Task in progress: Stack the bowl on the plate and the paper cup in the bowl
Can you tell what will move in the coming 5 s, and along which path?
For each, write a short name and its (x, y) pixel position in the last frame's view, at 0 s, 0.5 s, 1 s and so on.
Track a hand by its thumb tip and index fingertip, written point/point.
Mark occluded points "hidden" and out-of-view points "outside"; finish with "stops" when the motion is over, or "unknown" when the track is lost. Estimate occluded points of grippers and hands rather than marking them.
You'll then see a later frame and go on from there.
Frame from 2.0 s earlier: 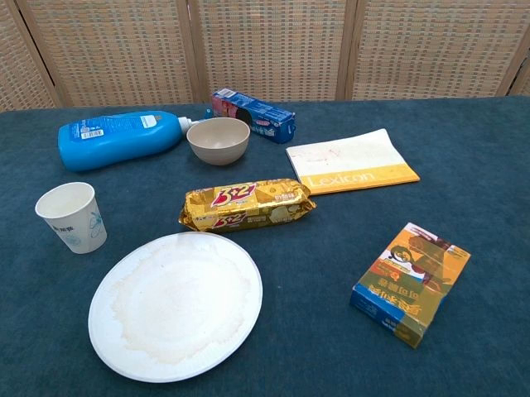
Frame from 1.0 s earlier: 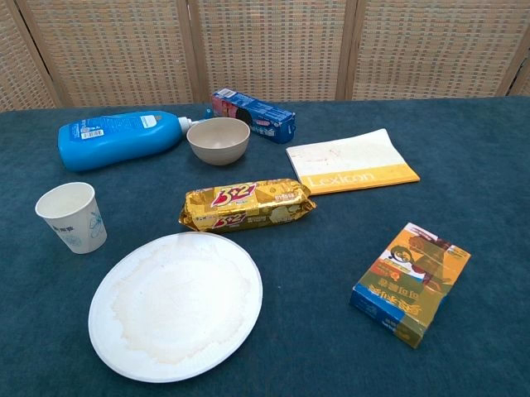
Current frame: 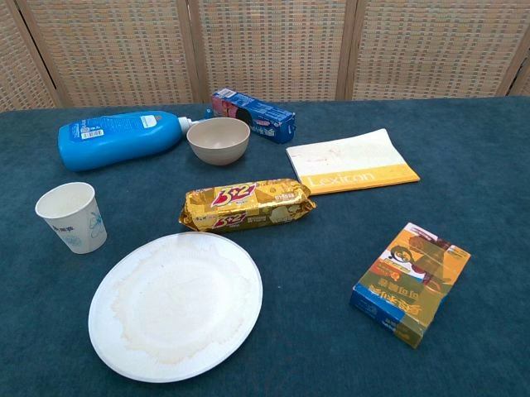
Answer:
beige bowl: (219, 141) (219, 141) (219, 141) (219, 141) (219, 141) (219, 141) (219, 136) (214, 124) (204, 103) (153, 106) (137, 172)
five-fingered robot hand: outside (0, 96)/(12, 53) (76, 104)/(94, 69) (151, 134)/(167, 107) (184, 152)/(198, 130) (197, 155)/(206, 141) (199, 149)/(203, 141) (197, 140)/(199, 133) (183, 124)/(183, 116) (119, 131)/(121, 119) (91, 197)/(93, 186)

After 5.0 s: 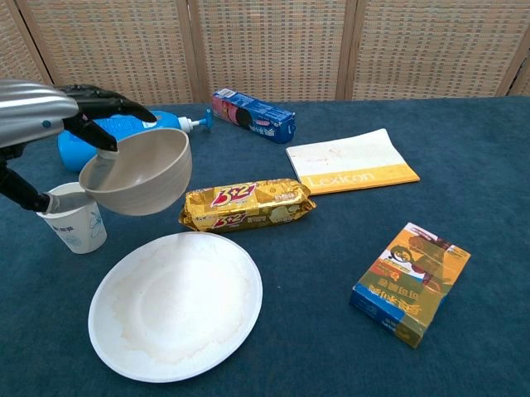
beige bowl: (137, 172) (175, 238) (157, 270) (157, 275) (156, 276) stops
five-fingered robot hand: (91, 197)/(93, 186) (131, 261)/(132, 251) (111, 290)/(112, 284) (112, 294)/(113, 288) (106, 297)/(129, 277) (59, 255)/(103, 211) (0, 193)/(29, 150) (5, 217)/(19, 181) (16, 231)/(37, 202) (41, 239)/(58, 215) (51, 218)/(60, 209)

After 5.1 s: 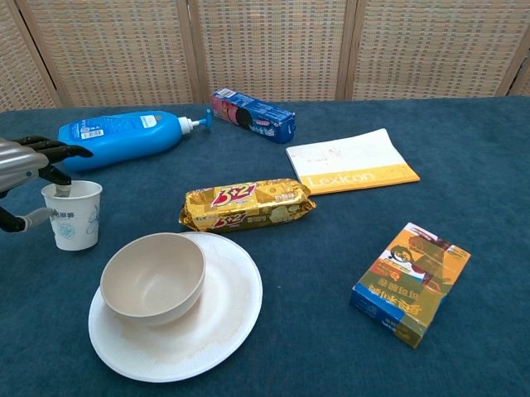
white paper cup: (74, 214) (76, 203) (91, 198) (115, 204) (149, 221) (156, 245) (162, 256) (163, 267) (154, 271) stops
five-fingered robot hand: (52, 212)/(60, 207) (54, 196)/(61, 191) (66, 190)/(73, 183) (86, 198)/(94, 191) (120, 216)/(128, 209) (128, 241)/(136, 236) (133, 252)/(142, 248) (130, 269)/(150, 249) (113, 286)/(154, 226) (82, 238)/(121, 156) (46, 215)/(89, 103)

